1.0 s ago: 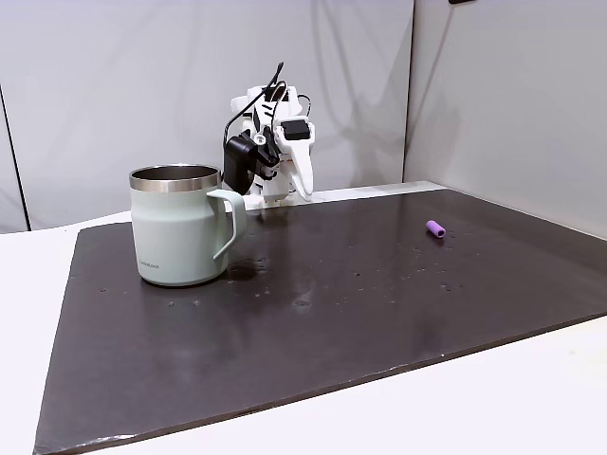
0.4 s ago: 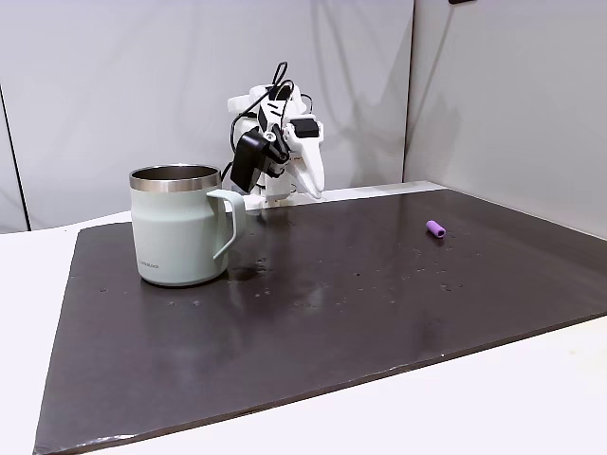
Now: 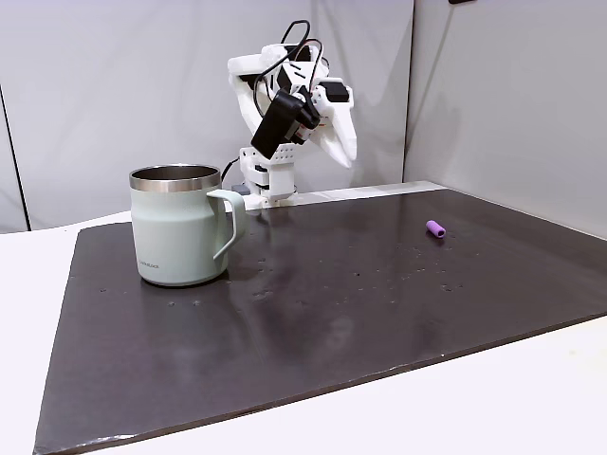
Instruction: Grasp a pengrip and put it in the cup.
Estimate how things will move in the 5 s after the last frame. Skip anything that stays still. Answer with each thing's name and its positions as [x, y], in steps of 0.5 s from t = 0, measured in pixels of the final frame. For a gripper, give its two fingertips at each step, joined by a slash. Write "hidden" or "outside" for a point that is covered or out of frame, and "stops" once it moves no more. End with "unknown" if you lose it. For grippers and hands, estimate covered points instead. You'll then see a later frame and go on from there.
purple pen grip: [435, 228] [435, 228] [435, 228] [435, 228] [433, 228] [428, 229] [434, 197] [387, 130] [252, 75] [183, 102] [187, 142]
white robot gripper: [348, 166]/[353, 159] [397, 173]/[421, 163] [415, 197]/[448, 196] [419, 214]/[450, 217] [420, 225]/[444, 229] [419, 230]/[436, 232] [425, 198]/[442, 200] [383, 129]/[398, 132] [251, 77]/[260, 76] [186, 104]/[190, 105] [187, 145]/[195, 147]

